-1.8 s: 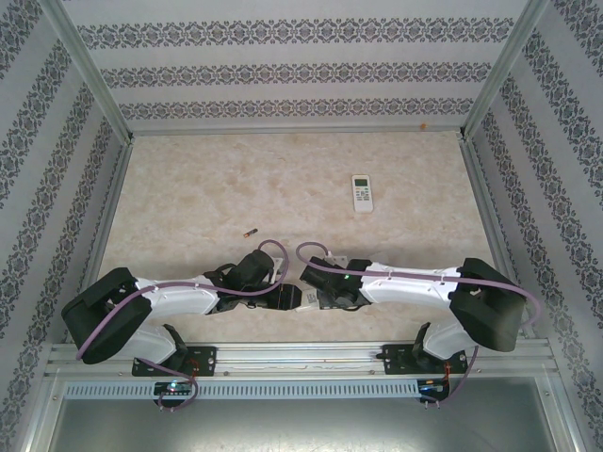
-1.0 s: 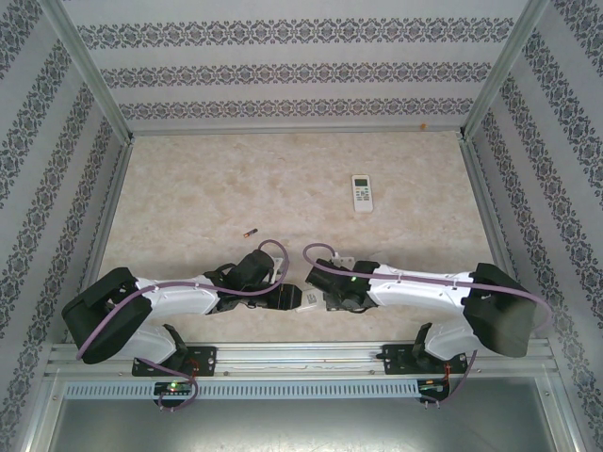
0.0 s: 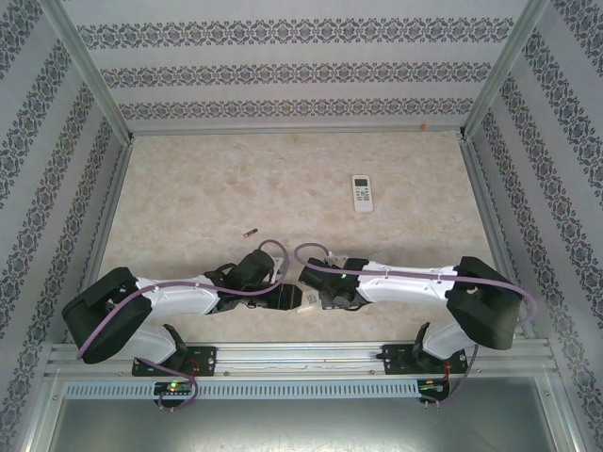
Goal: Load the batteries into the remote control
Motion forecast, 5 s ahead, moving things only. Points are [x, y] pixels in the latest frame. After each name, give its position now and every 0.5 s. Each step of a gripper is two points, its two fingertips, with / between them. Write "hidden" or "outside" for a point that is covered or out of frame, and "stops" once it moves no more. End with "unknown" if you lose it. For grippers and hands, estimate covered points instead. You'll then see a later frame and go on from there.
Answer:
robot's left gripper: [286, 298]/[301, 299] [285, 289]/[302, 292] [283, 286]/[301, 289] [278, 283]/[298, 289] [276, 284]/[297, 291] [276, 284]/[296, 290] [271, 274]/[292, 283] [269, 269]/[290, 278] [268, 270]/[290, 280] [267, 271]/[290, 281] [270, 278]/[289, 285]
robot's right gripper: [335, 296]/[339, 296] [334, 287]/[337, 287] [342, 267]/[353, 268] [372, 248]/[400, 251] [366, 259]/[390, 257] [364, 258]/[381, 252] [344, 274]/[346, 257] [341, 299]/[336, 284] [338, 301]/[333, 284] [336, 305]/[330, 283] [319, 280]/[326, 256]

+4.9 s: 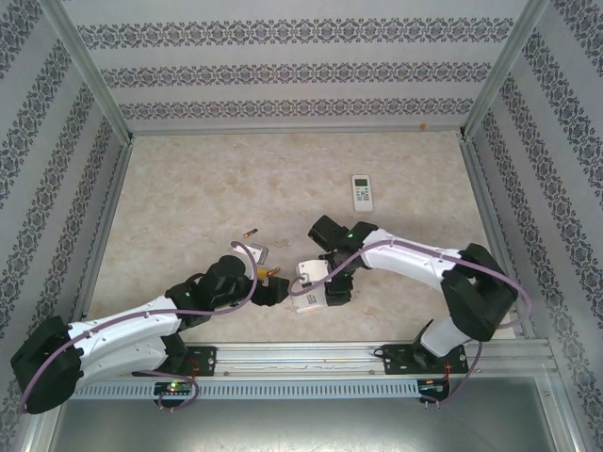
robot's left gripper: [267, 273]/[289, 282] [280, 294]/[299, 298] [281, 300]/[300, 302] stops
robot's right gripper: [330, 299]/[326, 274] [327, 282]/[348, 277] [330, 297]/[347, 294] stops

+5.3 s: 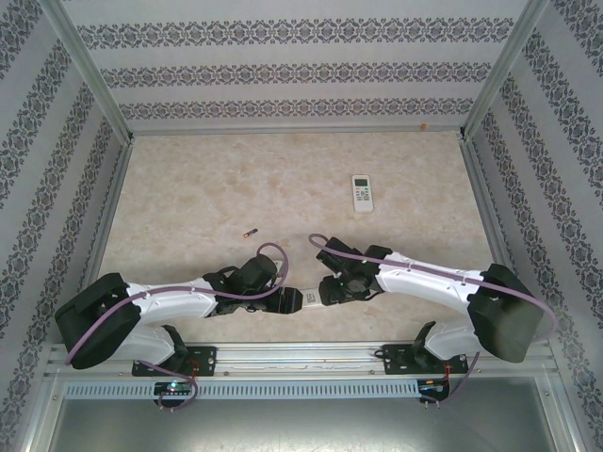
white remote control: [318, 298] [318, 298] [318, 298] [317, 298] [316, 299] [316, 299] [314, 297] [297, 275] [289, 265] [263, 240] [247, 228]
robot's left gripper: [281, 300]/[300, 303] [280, 300]/[300, 303] [281, 300]/[300, 303] [282, 301]/[295, 303] [281, 299]/[299, 300] [253, 271]/[276, 269] [243, 277]/[267, 274] [250, 275]/[267, 269] [277, 264]/[286, 259] [269, 253]/[272, 252] [216, 196]/[220, 196]
robot's right gripper: [327, 297]/[344, 294] [332, 292]/[343, 290] [334, 298]/[345, 296] [333, 297]/[341, 297] [317, 288]/[340, 283] [324, 315]/[329, 286] [323, 312]/[322, 291] [301, 287]/[307, 273] [290, 283]/[300, 273] [272, 281]/[289, 266] [284, 245]/[309, 237]

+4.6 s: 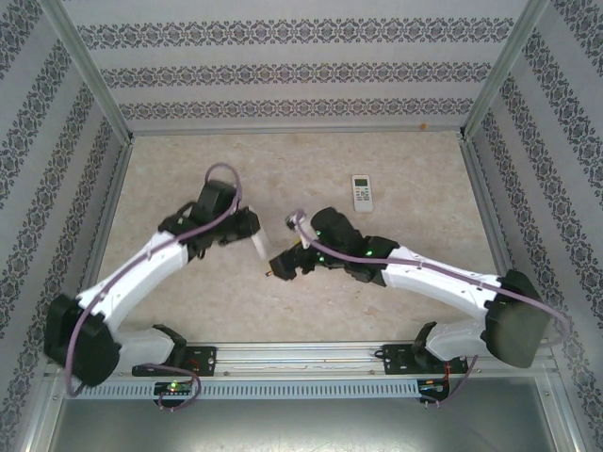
white remote control: [258, 235] [243, 225] [229, 214] [215, 204] [215, 204] [215, 204] hidden hidden hidden hidden hidden
white remote control: [362, 193] [362, 193] [362, 193] [362, 193] [362, 193] [336, 200] [302, 214] [290, 221] [275, 221] [270, 220] [268, 220]
robot's left gripper: [252, 226]/[256, 224] [214, 194]/[217, 195] [220, 197]/[234, 202] [238, 179]/[262, 176] [236, 214]/[261, 211] [251, 213]/[273, 203] [283, 206]/[295, 200] [272, 206]/[276, 203] [258, 211]/[262, 207] [256, 213]/[258, 208] [248, 212]/[250, 207]
robot's right gripper: [271, 262]/[294, 246] [288, 248]/[314, 242] [317, 243]/[346, 241] [353, 200]/[384, 206] [354, 200]/[376, 202] [341, 204]/[356, 204] [297, 234]/[310, 228] [286, 243]/[308, 222] [282, 236]/[287, 225] [284, 231]/[288, 225] [311, 228]/[314, 223]

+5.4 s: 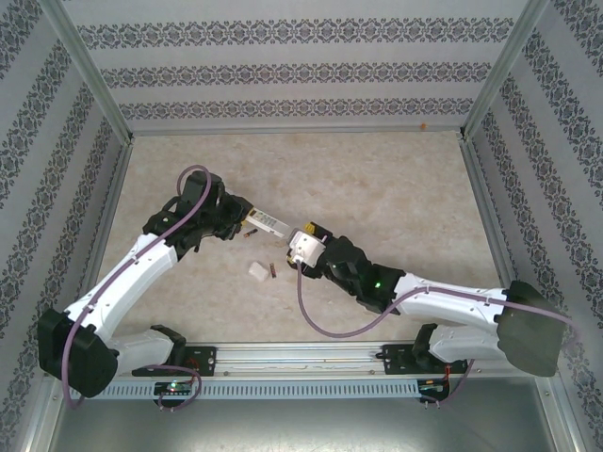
white remote control: [268, 222] [263, 225] [265, 225] [280, 229] [311, 249] [309, 252] [307, 255] [309, 254] [328, 262] hidden hidden
white battery cover: [258, 271] [236, 282] stops
orange and black battery: [272, 270] [283, 268] [288, 267] [288, 267] [288, 267] [288, 267] [288, 267] [288, 267] [288, 267] hidden hidden
robot's left gripper: [248, 214]/[250, 209] [245, 219]/[248, 214] [247, 219]/[250, 214] [228, 204]/[249, 186] [237, 200]/[263, 212] [241, 209]/[266, 221] [227, 204]/[256, 214] [224, 207]/[254, 218] [227, 213]/[256, 228] [218, 210]/[249, 220] [213, 213]/[244, 213]
robot's right gripper: [291, 249]/[304, 229] [272, 235]/[276, 227] [270, 240]/[277, 223] [295, 231]/[296, 228] [320, 254]/[324, 253] [324, 243]/[339, 239] [304, 265]/[322, 249] [313, 264]/[319, 253] [338, 269]/[336, 253] [318, 256]/[324, 234] [288, 263]/[301, 260]

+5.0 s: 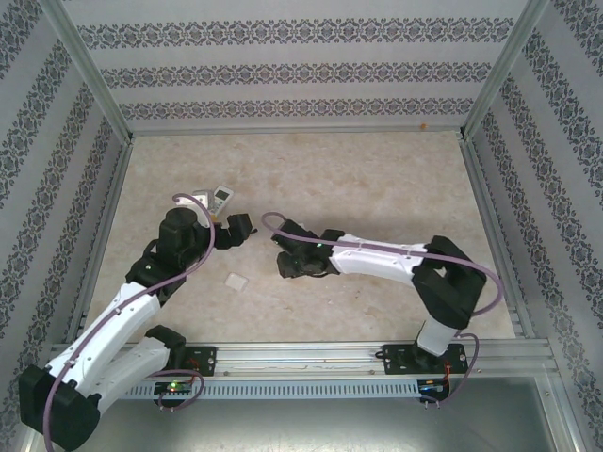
robot's left gripper: [216, 217]/[246, 216] [220, 224]/[250, 223] [252, 229]/[278, 233] [283, 243]/[308, 250] [283, 241]/[307, 249] [282, 241]/[307, 248] [285, 249]/[310, 256] [292, 259]/[312, 263] [293, 263]/[311, 266] stops
robot's right gripper: [286, 266]/[298, 263] [286, 269]/[292, 268] [320, 248]/[320, 248] [346, 253]/[346, 253] [347, 256]/[348, 256] [343, 253]/[346, 253] [343, 253]/[349, 252] [340, 248]/[345, 247] [341, 249]/[345, 249] [345, 244]/[350, 243] [346, 249]/[348, 249]

